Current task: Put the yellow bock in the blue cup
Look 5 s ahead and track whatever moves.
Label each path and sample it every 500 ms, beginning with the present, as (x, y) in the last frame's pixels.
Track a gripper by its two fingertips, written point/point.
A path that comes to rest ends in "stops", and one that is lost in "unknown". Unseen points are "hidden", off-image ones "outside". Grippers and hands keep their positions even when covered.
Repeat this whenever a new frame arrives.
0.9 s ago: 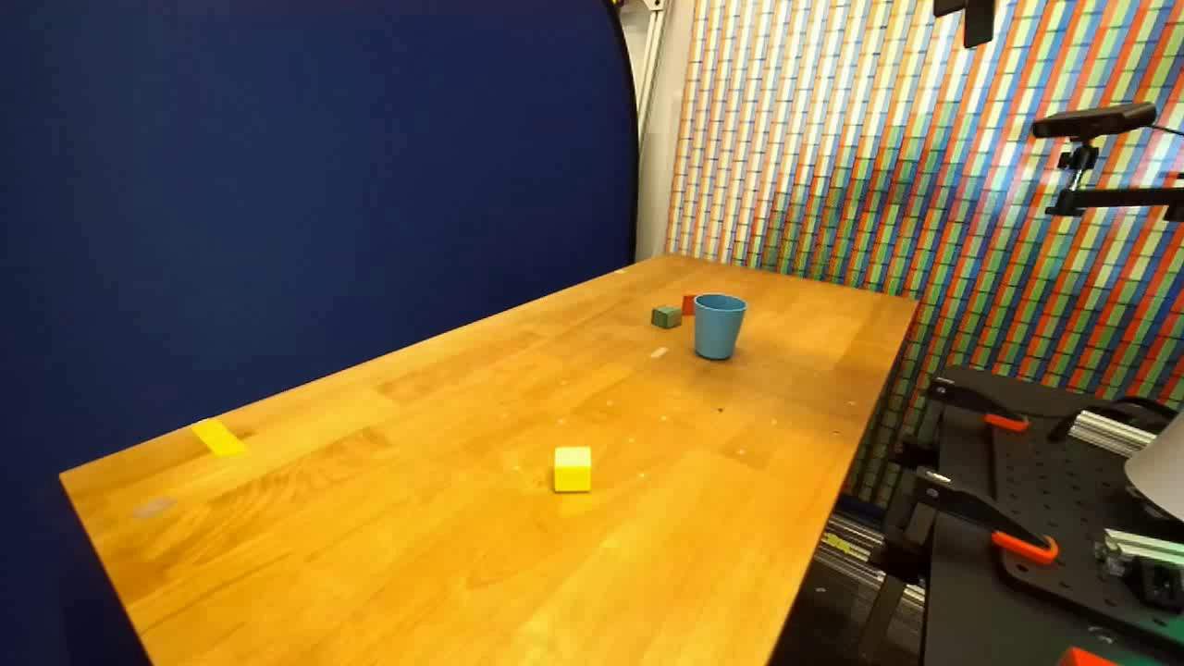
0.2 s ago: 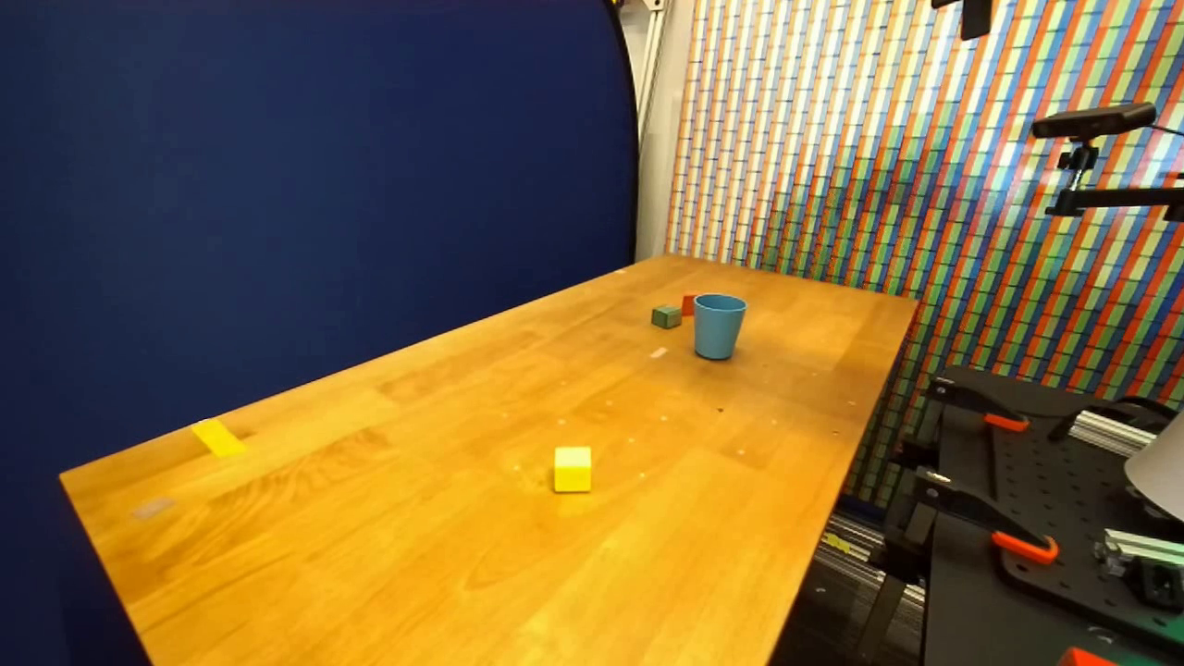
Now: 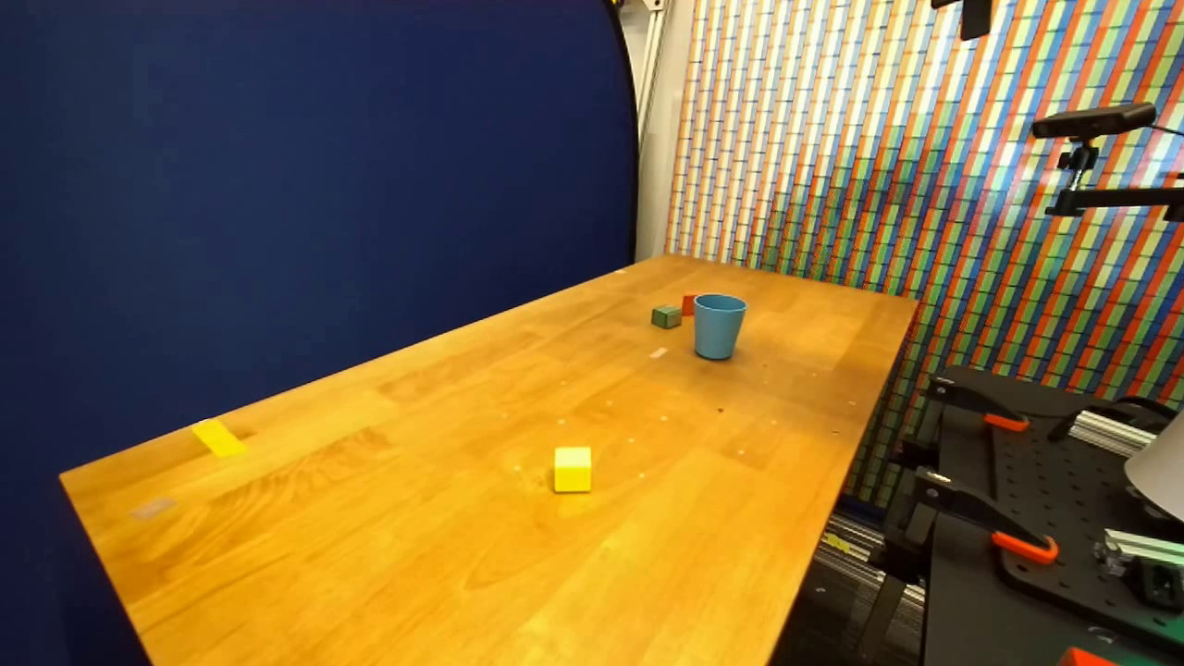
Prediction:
yellow block: (572, 470) (572, 470) (572, 470) (572, 470) (572, 470) (572, 470) (572, 467) (572, 446) (593, 405) (674, 309) (744, 226)
gripper: (974, 37)/(948, 8) (974, 37)/(948, 8) (943, 69)/(918, 49) (801, 206)/(785, 212) (713, 328)/(701, 355) (660, 400)/(649, 441) (613, 445)/(606, 498) (581, 474)/(579, 514) (594, 389)/(588, 405) (674, 265)/(665, 276) (752, 233)/(740, 242)

